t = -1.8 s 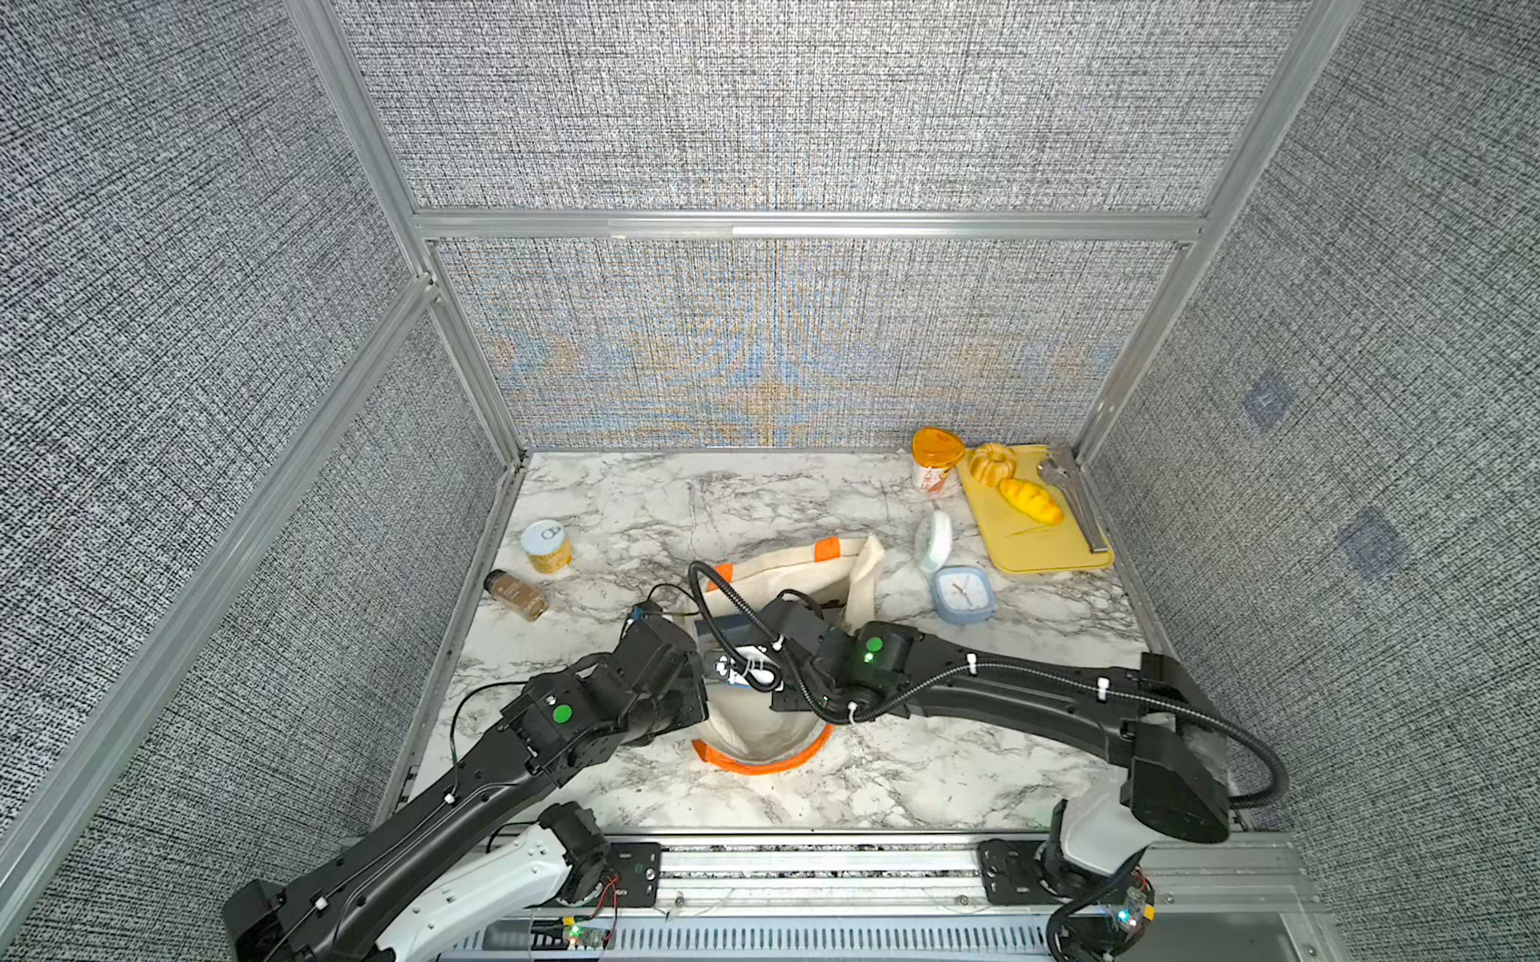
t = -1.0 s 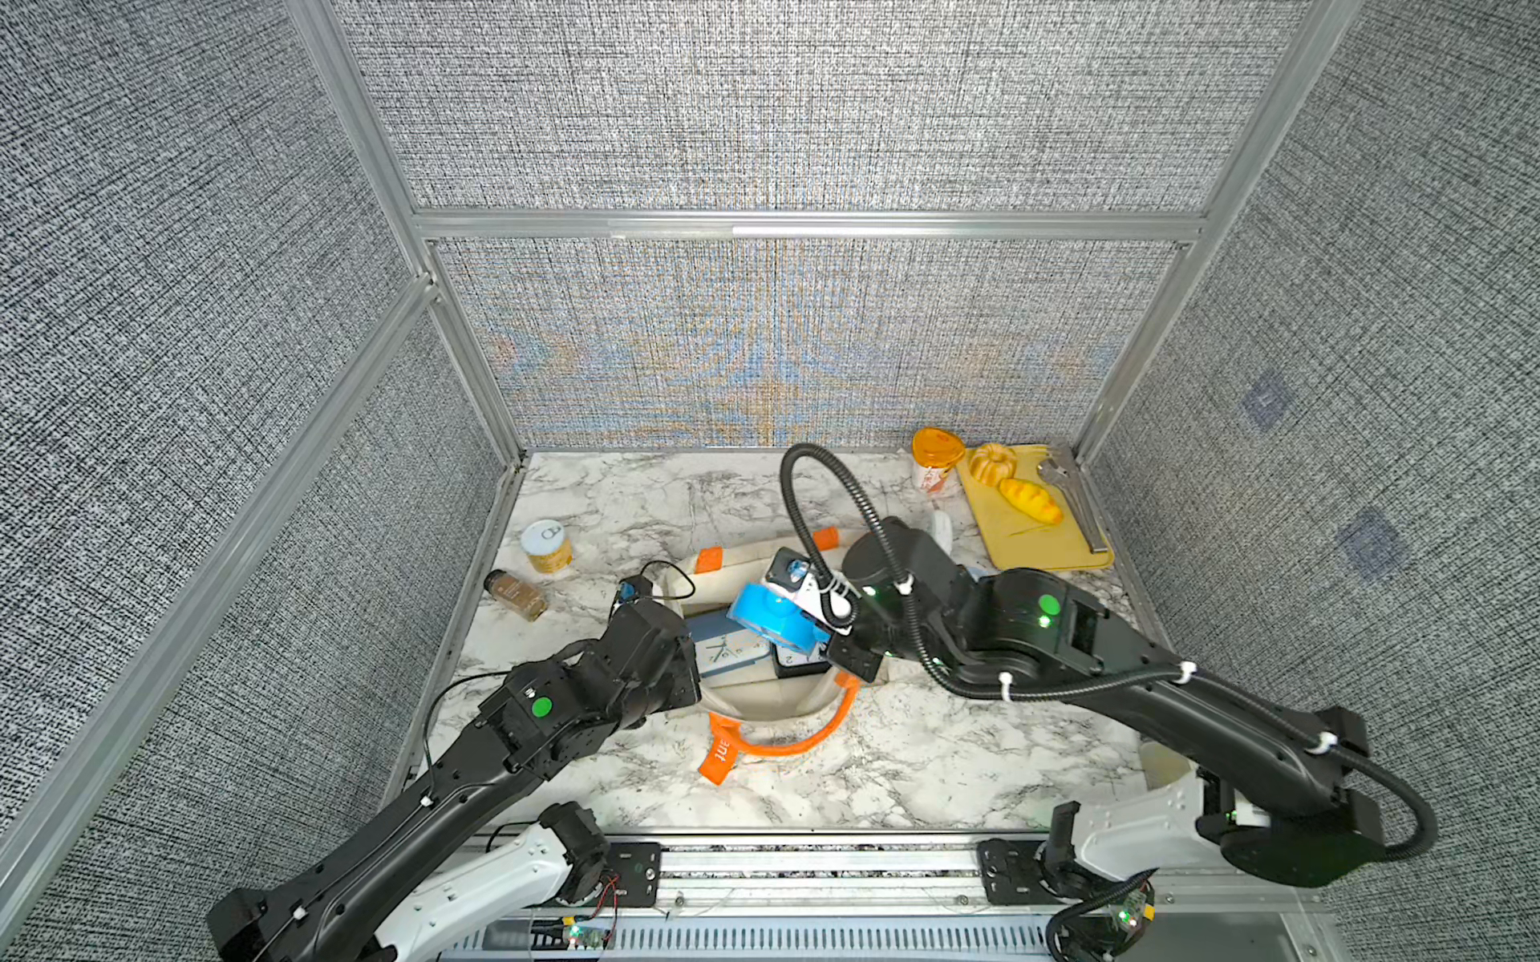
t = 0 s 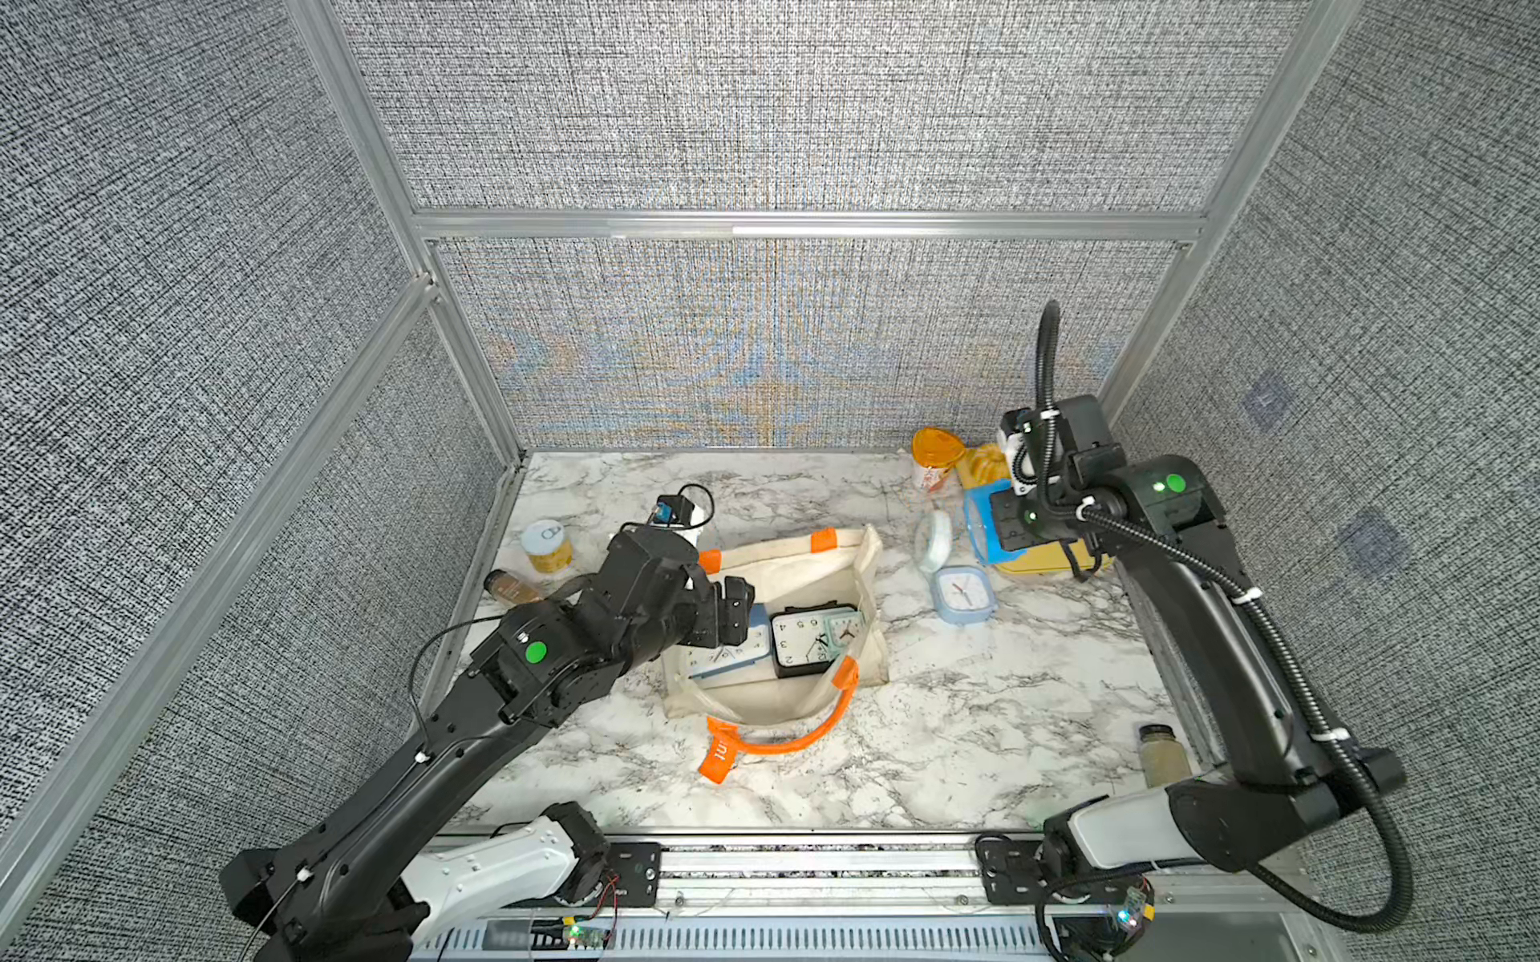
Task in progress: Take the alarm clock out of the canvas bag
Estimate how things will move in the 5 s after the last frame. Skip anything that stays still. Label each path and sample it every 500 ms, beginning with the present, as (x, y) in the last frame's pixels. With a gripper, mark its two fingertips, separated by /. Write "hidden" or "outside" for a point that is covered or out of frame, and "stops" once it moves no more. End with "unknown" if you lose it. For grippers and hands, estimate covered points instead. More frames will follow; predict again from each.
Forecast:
robot's left gripper: (683, 587)/(751, 593) (724, 550)/(789, 569) (754, 553)/(816, 573) (763, 560)/(823, 579) (766, 566)/(826, 584) (765, 567)/(825, 585) (814, 540)/(875, 576) (927, 613)/(975, 692) (680, 534)/(761, 549) (633, 644)/(689, 622) (665, 652)/(679, 647)
robot's right gripper: (1011, 515)/(1016, 514) (1026, 502)/(1030, 502) (1002, 501)/(1006, 501) (989, 511)/(993, 512) (983, 515)/(993, 516) (971, 508)/(1004, 508) (972, 467)/(1022, 465) (1017, 489)/(1077, 488) (968, 495)/(1020, 486) (765, 585)/(784, 528) (751, 655)/(754, 604)

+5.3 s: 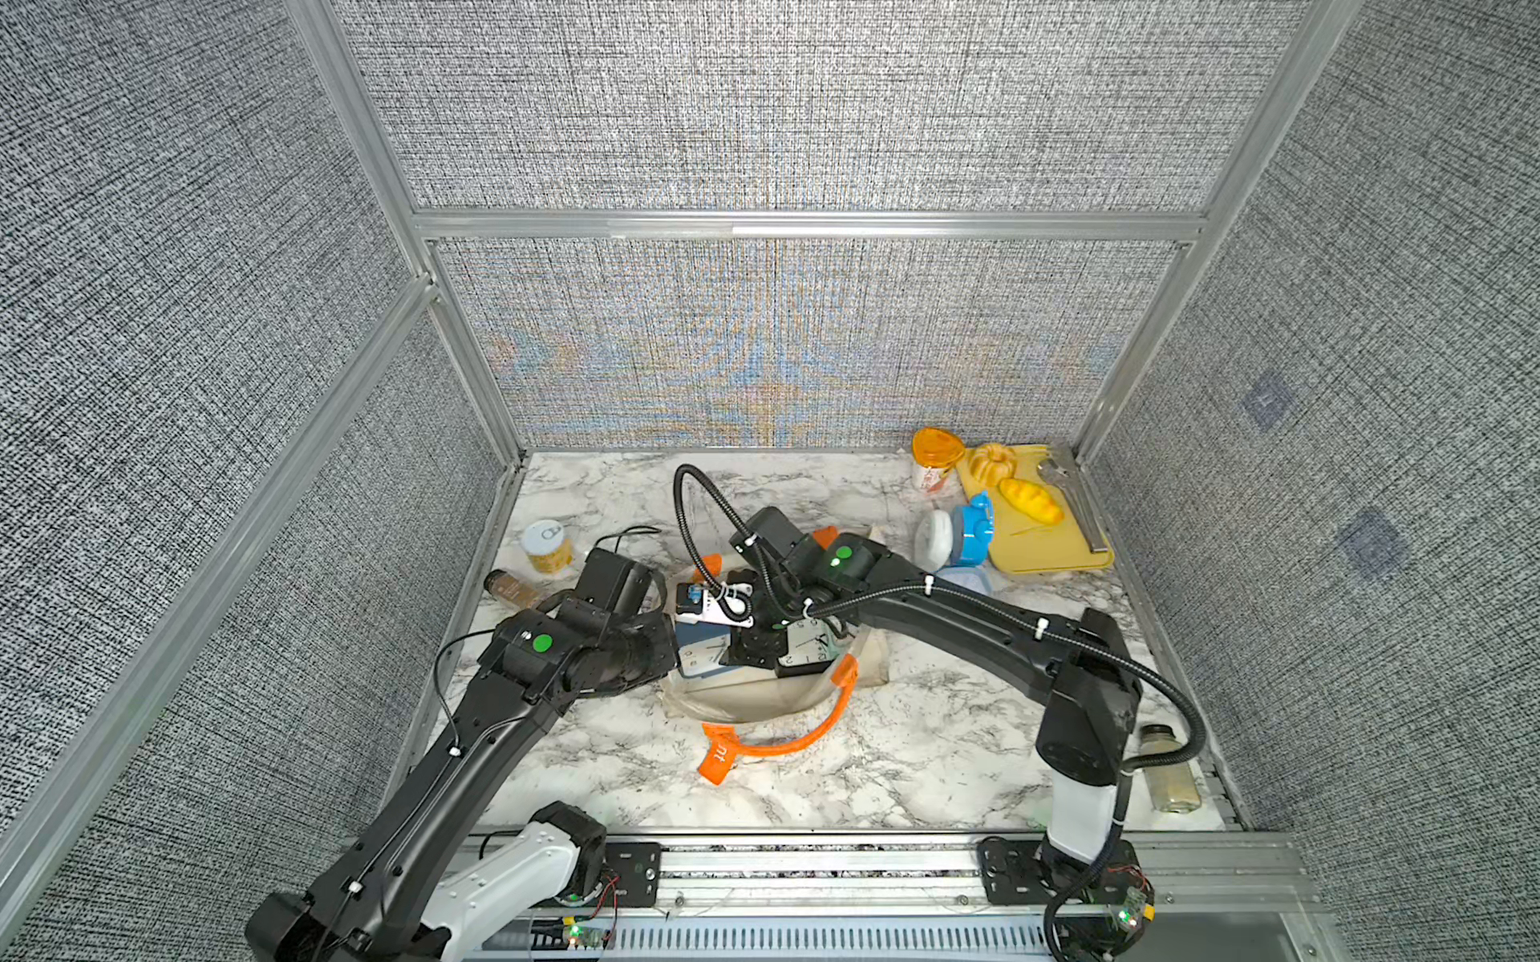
slate blue square alarm clock: (719, 645) (722, 647) (722, 647) (722, 644) (720, 640) (719, 626) (737, 606) (827, 566) (916, 546) (935, 557) (907, 553)
robot's left gripper: (666, 656)/(668, 655) (664, 655)/(666, 654) (666, 656)/(668, 654) (666, 657)/(669, 656) (668, 658)/(670, 658) (668, 657)/(670, 656) (666, 649)/(668, 648) (667, 640)/(670, 639) (661, 623)/(664, 622) (631, 631)/(634, 630) (631, 624)/(633, 623)
robot's right gripper: (723, 662)/(723, 609) (709, 665)/(707, 613) (714, 651)/(714, 600) (714, 652)/(715, 612) (711, 651)/(713, 624) (714, 631)/(716, 602) (734, 613)/(736, 579) (806, 569)/(816, 533) (930, 556)/(957, 538) (920, 537)/(948, 529) (893, 539)/(919, 534)

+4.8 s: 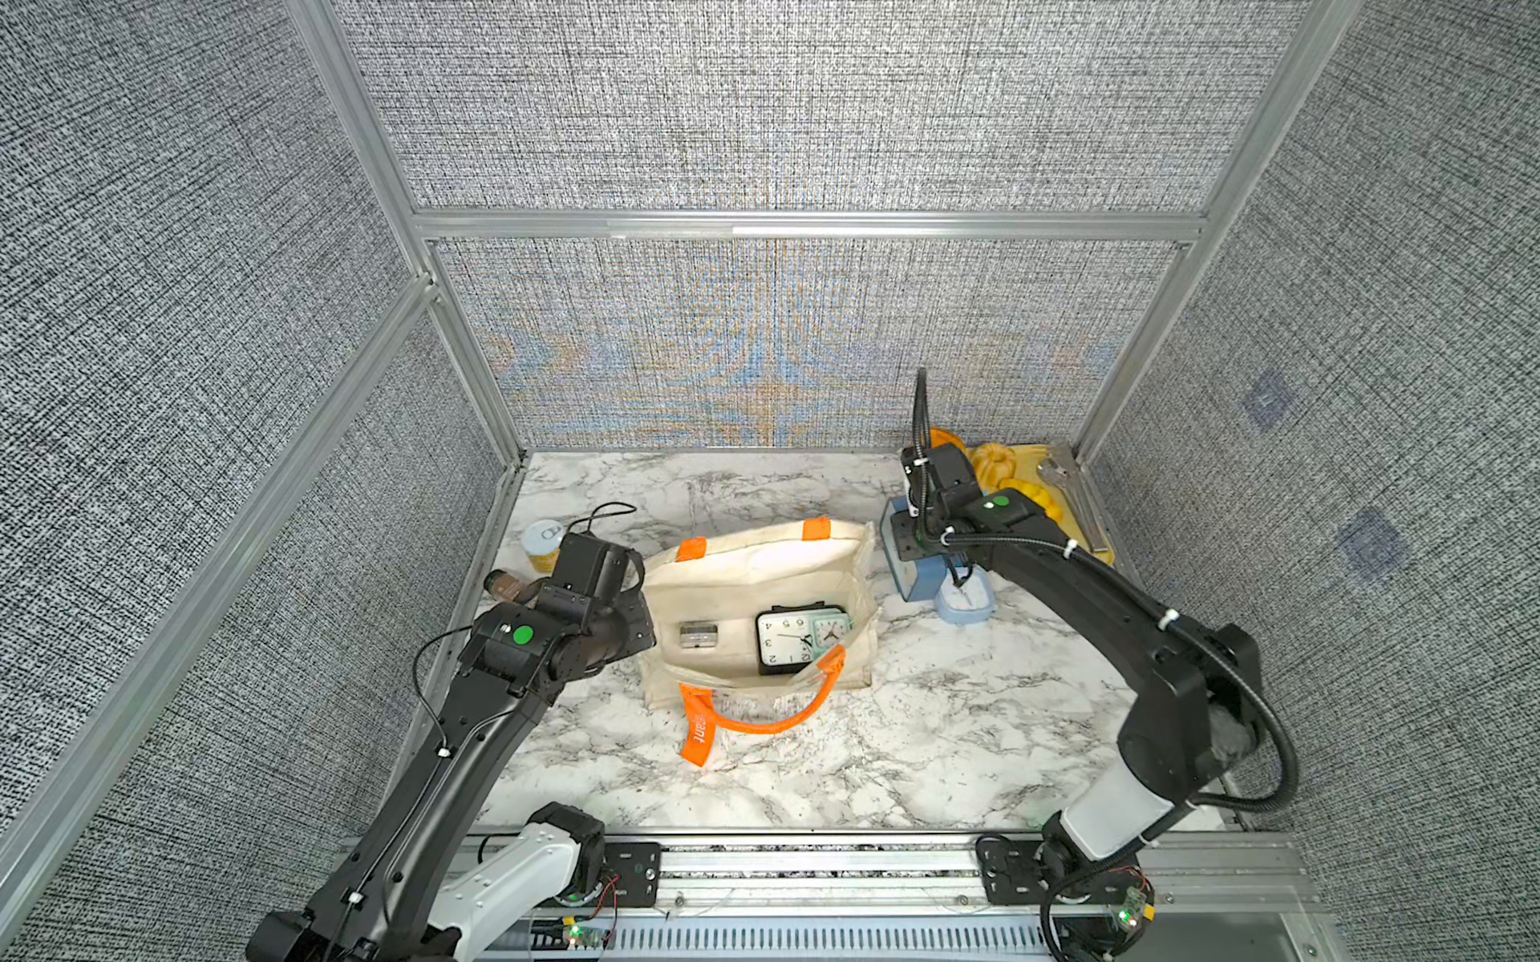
cream canvas bag with orange handles: (760, 616) (758, 616) (758, 616) (758, 616) (756, 616) (757, 632) (761, 643) (762, 646) (760, 649) (750, 646) (740, 643)
black rectangular alarm clock with white face: (801, 637) (801, 637) (801, 637) (801, 637) (801, 637) (801, 637) hidden (794, 637) (789, 635) (779, 630) (769, 625)
robot's left gripper: (629, 626)/(632, 625) (632, 624)/(635, 624) (635, 623)/(637, 622) (634, 618)/(637, 618) (634, 627)/(637, 626) (657, 640)/(659, 640) (664, 642)/(667, 643) (660, 678)/(662, 678) (670, 686)/(673, 686) stops
robot's right gripper: (900, 534)/(926, 528) (893, 551)/(918, 546) (892, 544)/(917, 539) (886, 542)/(927, 535) (886, 462)/(937, 456) (747, 598)/(775, 561) (714, 663)/(746, 624) (691, 682)/(722, 644) (688, 675)/(734, 646) (685, 694)/(732, 666) (655, 670)/(705, 647)

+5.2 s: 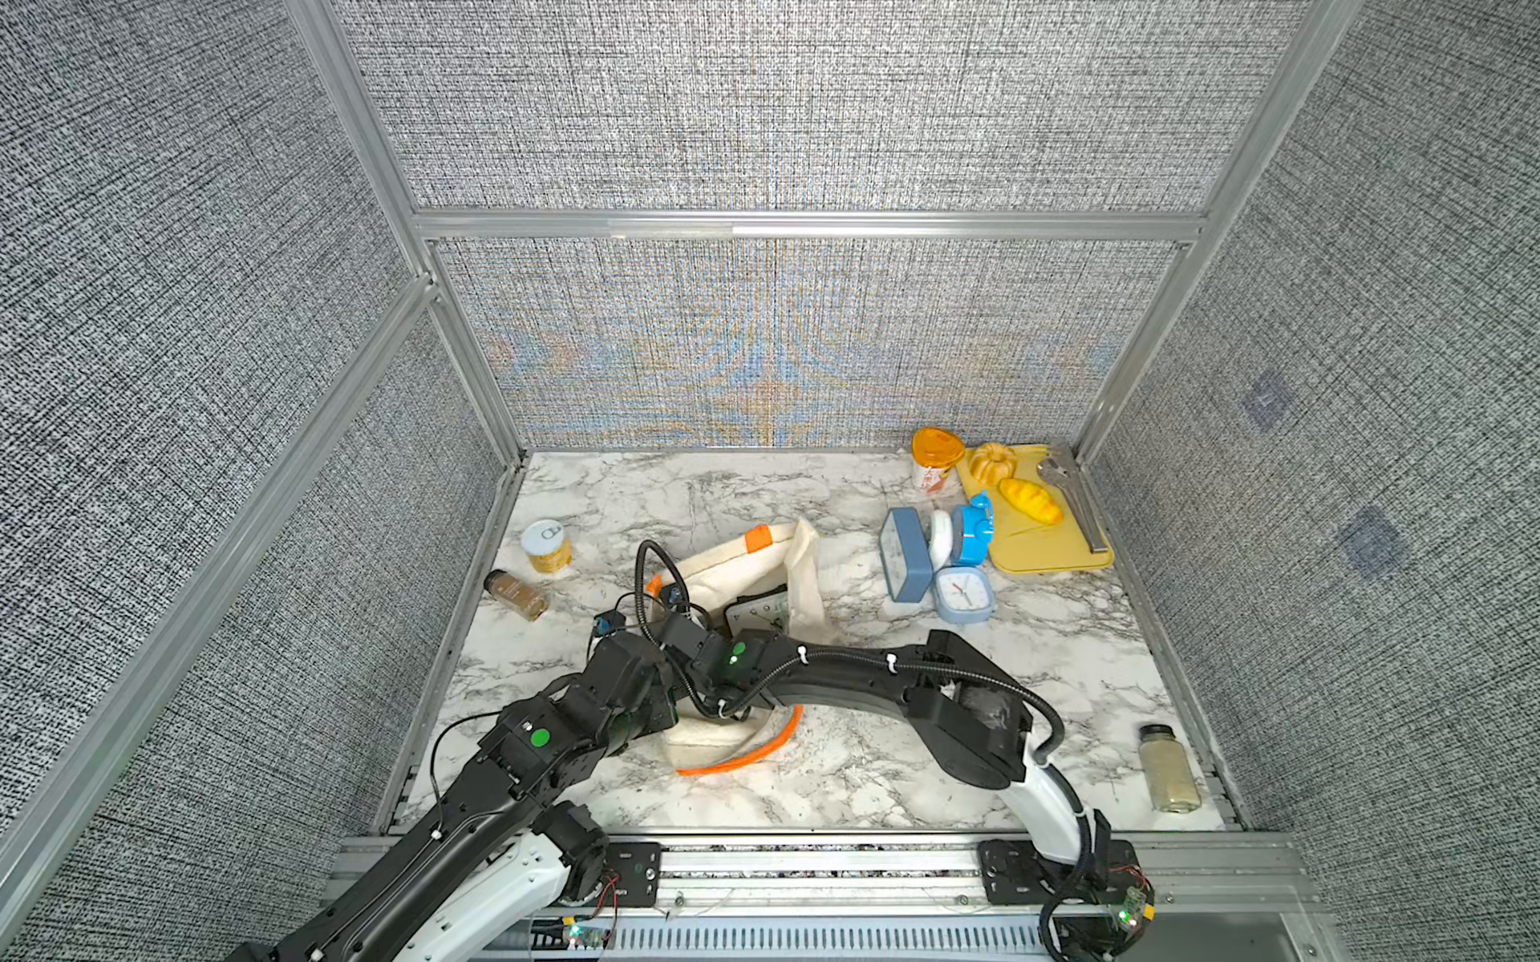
cream canvas bag with orange handles: (736, 642) (730, 642) (726, 642) (724, 640) (728, 631) (734, 620) (741, 612) stops
small black digital clock: hidden hidden hidden (681, 659) (695, 634) (726, 616) (822, 609) (911, 629) (944, 638) (938, 633) (941, 647)
small mint green alarm clock: hidden hidden (756, 615) hidden hidden hidden (789, 599) stops
robot's left gripper: (662, 695)/(664, 694) (662, 699)/(664, 698) (661, 704)/(663, 704) (661, 705)/(663, 704) (664, 688)/(666, 687) (672, 662)/(675, 662) (675, 650)/(677, 649) stops
robot's right gripper: (649, 669)/(702, 647) (644, 678)/(691, 659) (659, 665)/(687, 654) (665, 652)/(697, 638) (671, 638)/(704, 624) (705, 628)/(737, 615) (799, 603)/(829, 612) (909, 636)/(930, 672) (931, 645)/(956, 677) (927, 633)/(962, 647) (924, 657)/(959, 660)

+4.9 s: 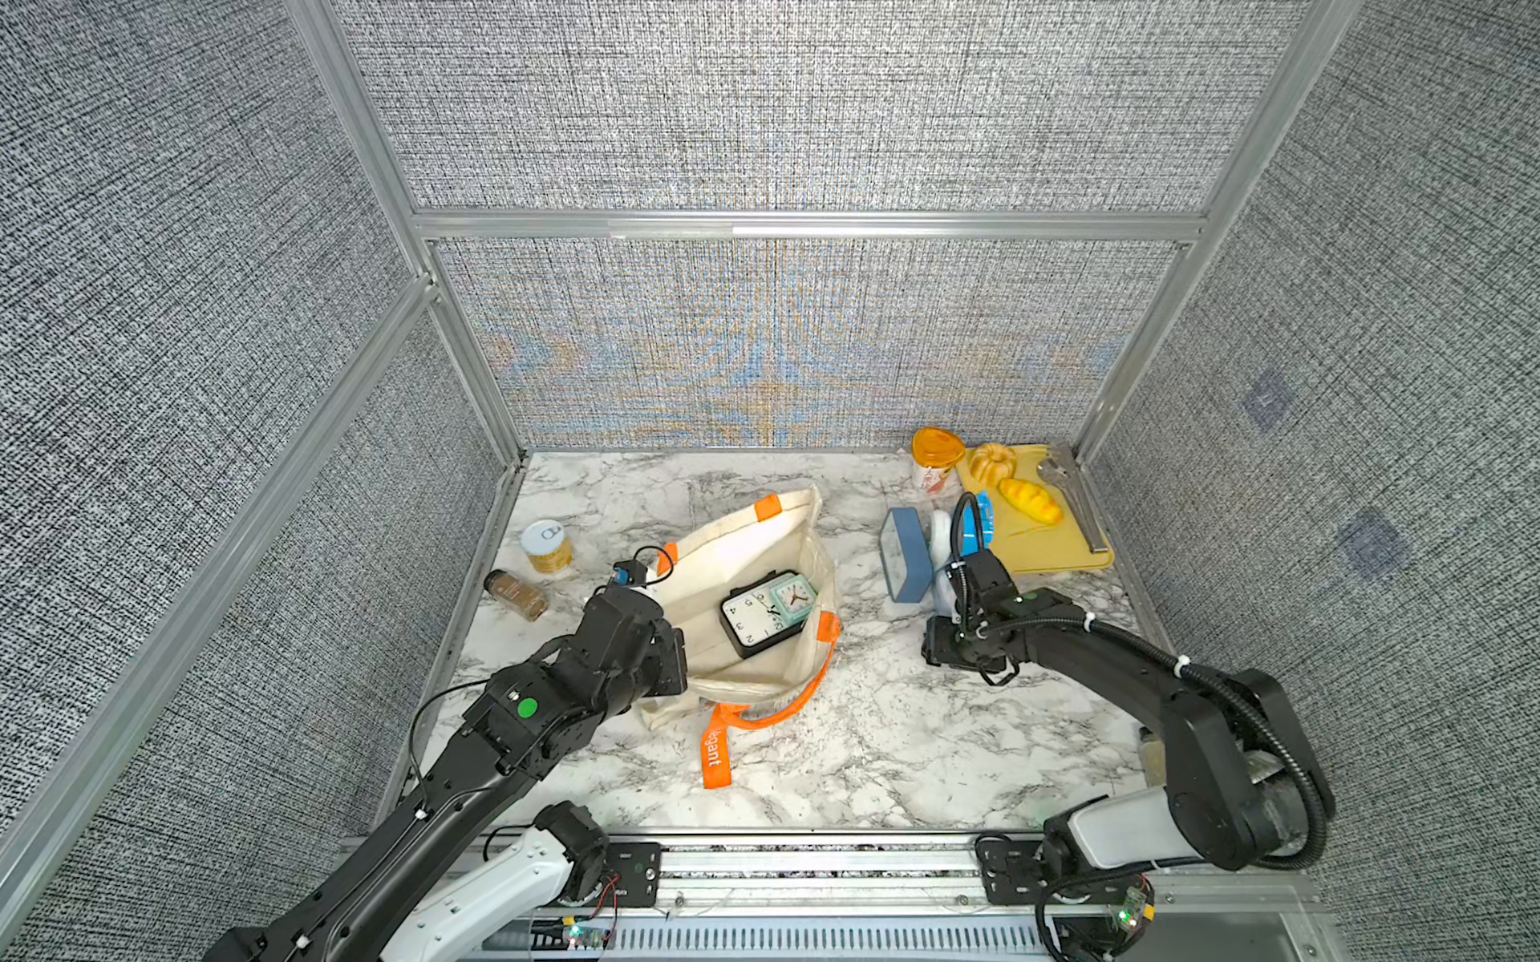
cream canvas bag with orange handles: (744, 611) (742, 611) (756, 605) (773, 599) stops
black rectangular alarm clock with white face: (768, 611) (768, 611) (777, 608) (790, 604) stops
robot's left gripper: (675, 645)/(678, 645) (672, 652)/(675, 652) (682, 642)/(684, 642) (702, 637)/(704, 638) (694, 638)/(697, 638) (713, 643)/(715, 644) stops
robot's right gripper: (924, 652)/(959, 657) (918, 656)/(963, 659) (924, 563)/(980, 569) (760, 550)/(802, 530) (758, 601)/(805, 580) (784, 605)/(836, 582) (794, 596)/(847, 575) (790, 617)/(838, 596) stops

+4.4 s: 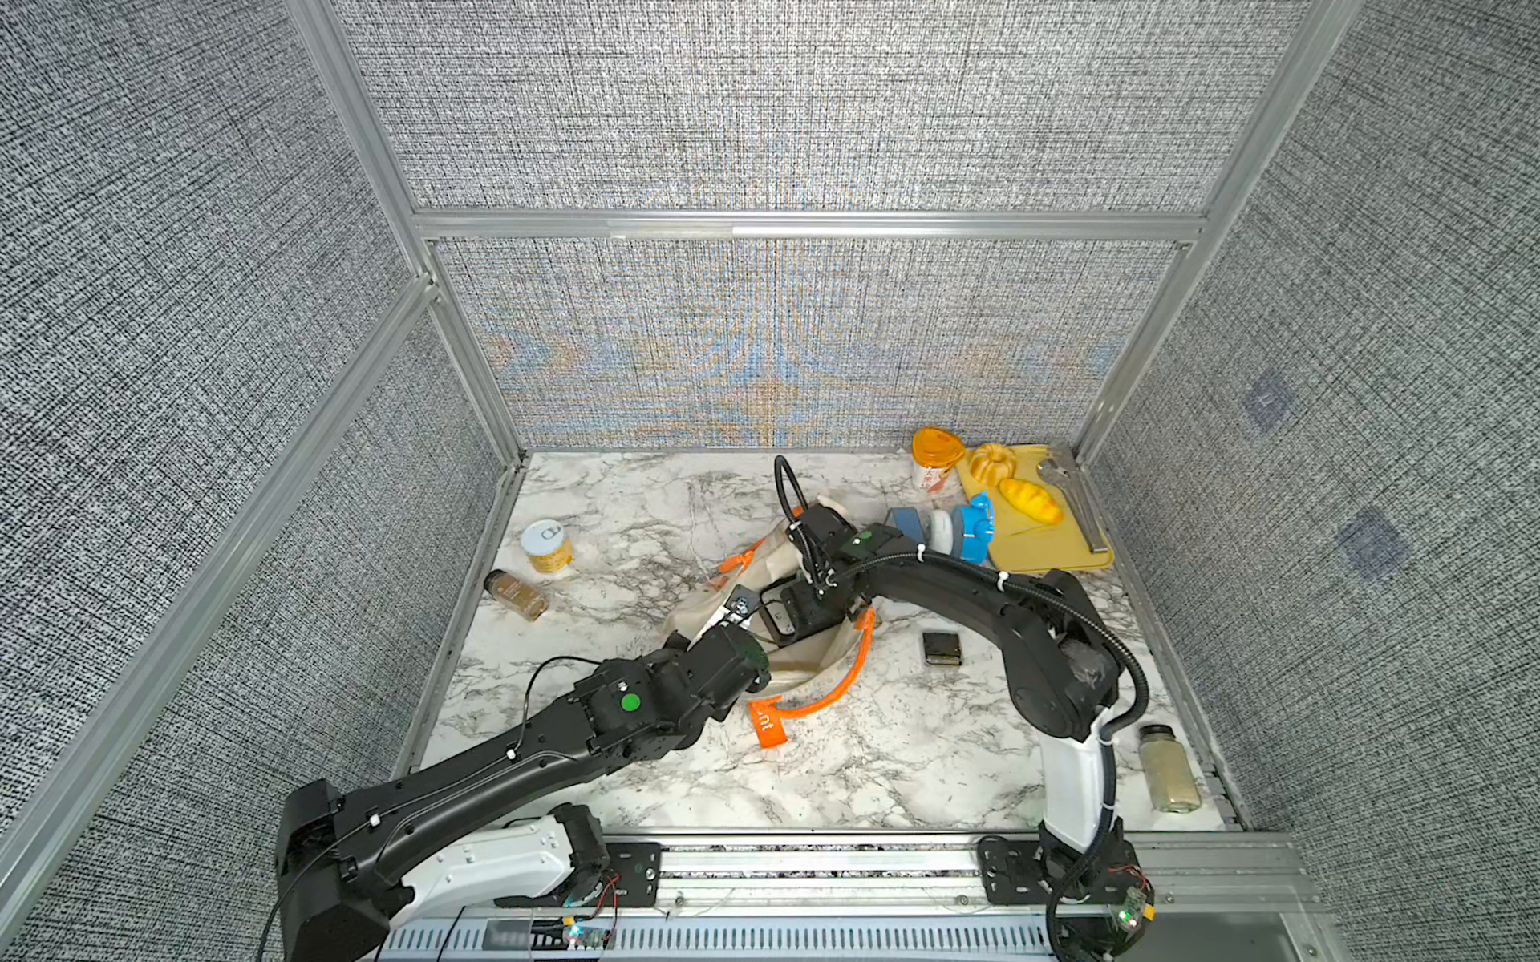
small mint green alarm clock: hidden hidden hidden hidden (810, 598) (809, 590) (815, 570) (824, 548) (891, 545) (941, 576) (970, 607)
robot's left gripper: (713, 646)/(715, 648) (713, 646)/(715, 647) (711, 646)/(713, 647) (707, 647)/(709, 648) (706, 647)/(709, 648) (707, 647)/(709, 648) (704, 644)/(706, 646) (686, 640)/(689, 641) (675, 598)/(710, 610) (652, 570)/(717, 591) (672, 542)/(737, 559)
robot's right gripper: (794, 619)/(839, 601) (797, 616)/(833, 602) (798, 609)/(832, 596) (787, 607)/(831, 592) (789, 601)/(835, 595) (795, 597)/(831, 591) (790, 586)/(826, 576) (801, 567)/(839, 553) (883, 562)/(926, 555) (923, 588)/(967, 585) (954, 632)/(996, 635)

